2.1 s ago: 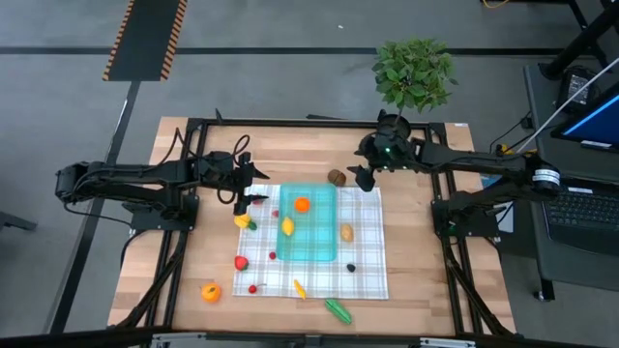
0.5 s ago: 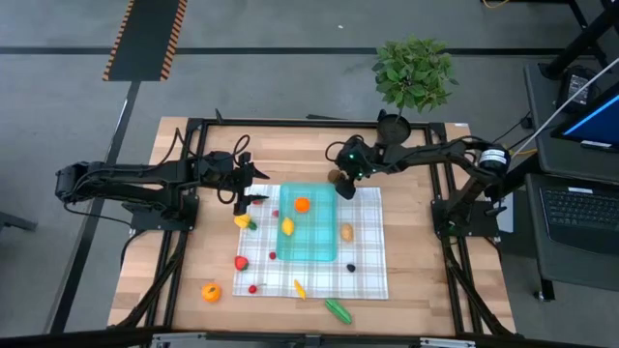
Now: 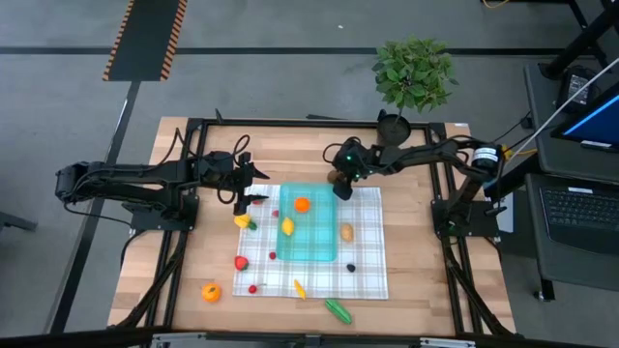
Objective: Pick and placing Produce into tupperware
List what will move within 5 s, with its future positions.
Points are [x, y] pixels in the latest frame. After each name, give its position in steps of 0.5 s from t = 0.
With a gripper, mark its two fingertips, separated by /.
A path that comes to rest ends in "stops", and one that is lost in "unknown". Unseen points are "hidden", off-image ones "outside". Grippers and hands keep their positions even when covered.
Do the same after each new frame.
brown toy coconut: [337, 178] [337, 178] [337, 178] [337, 177] [339, 173] [344, 159] [350, 161] [356, 173] [357, 179] [353, 180] [338, 188]
robot's right gripper: [331, 185]/[337, 172] [329, 186]/[334, 173] [330, 187]/[334, 176] [330, 186]/[335, 176] [332, 178]/[337, 168] [337, 164]/[341, 152] [344, 165]/[347, 152] [353, 185]/[351, 171] [353, 185]/[351, 170] [350, 187]/[349, 173] [332, 196]/[330, 181]

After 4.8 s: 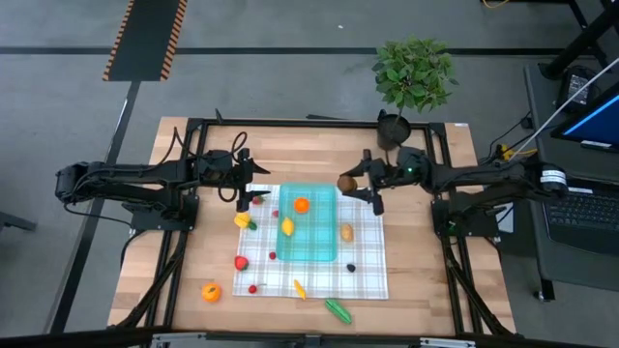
brown toy coconut: [347, 184] [324, 194] [322, 194] [321, 194] [319, 197] [317, 201] [319, 201] [317, 208] stops
robot's right gripper: [342, 193]/[339, 178] [319, 203]/[317, 189] [317, 204]/[316, 190] [317, 203]/[315, 189] [315, 207]/[314, 193] [315, 209]/[315, 196] [316, 209]/[316, 195] [316, 208]/[316, 192] [317, 200]/[316, 182] [333, 199]/[332, 181] [349, 199]/[348, 181]

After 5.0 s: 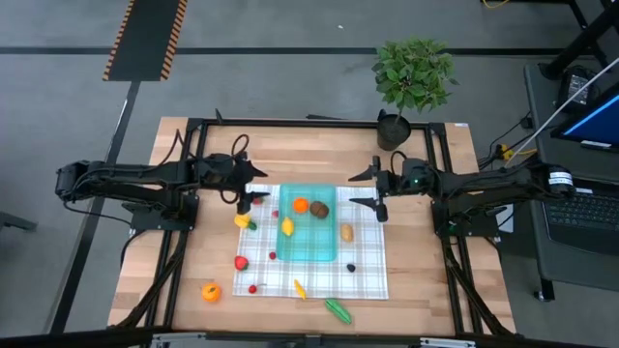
robot's left gripper: [268, 177]/[269, 193] [252, 175]/[257, 190] [240, 174]/[246, 189] [243, 178]/[248, 193] [252, 188]/[255, 204] [253, 192]/[256, 208] stops

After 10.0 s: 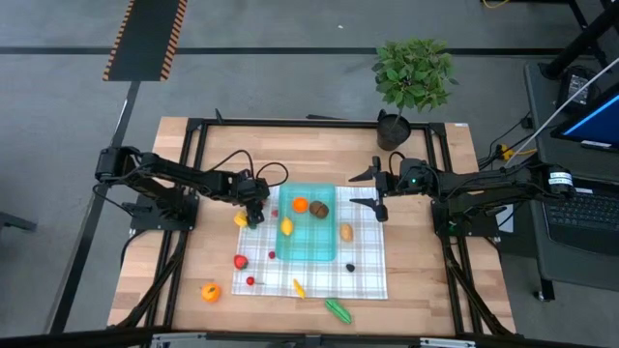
dark red strawberry: [259, 200] [259, 199] [259, 199] [259, 198] [258, 195] [257, 192] [259, 196] [260, 193] [267, 192] [276, 192] [285, 192]
robot's left gripper: [260, 196]/[262, 204] [261, 195]/[264, 204] [262, 197]/[263, 203] [261, 195]/[263, 201] [255, 190]/[257, 196] [257, 189]/[258, 195] [263, 196]/[263, 202] [264, 194]/[263, 201] [265, 191]/[265, 198] [273, 193]/[272, 200] [290, 191]/[289, 198]

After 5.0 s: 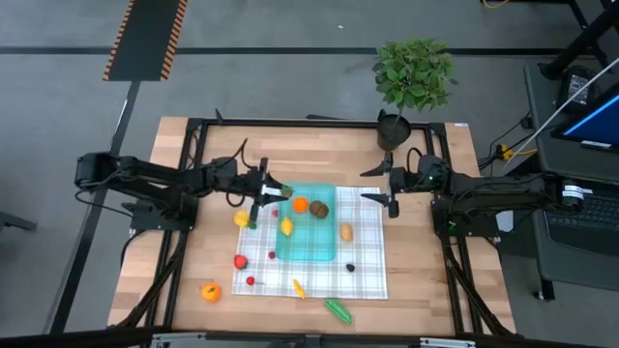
robot's left gripper: [290, 191]/[289, 198] [298, 196]/[296, 204] [293, 197]/[291, 203] [294, 193]/[293, 200] [292, 188]/[292, 196] [291, 181]/[292, 190] [286, 180]/[285, 188] [274, 189]/[273, 195] [273, 196]/[272, 200] [271, 202]/[271, 204] [269, 204]/[269, 205]
robot's right gripper: [361, 194]/[360, 176] [361, 195]/[360, 176] [361, 195]/[360, 177] [361, 195]/[360, 177] [361, 195]/[360, 177] [361, 195]/[360, 177] [364, 199]/[362, 181] [365, 213]/[367, 196] [359, 229]/[365, 211] [348, 236]/[360, 221] [347, 229]/[364, 221]

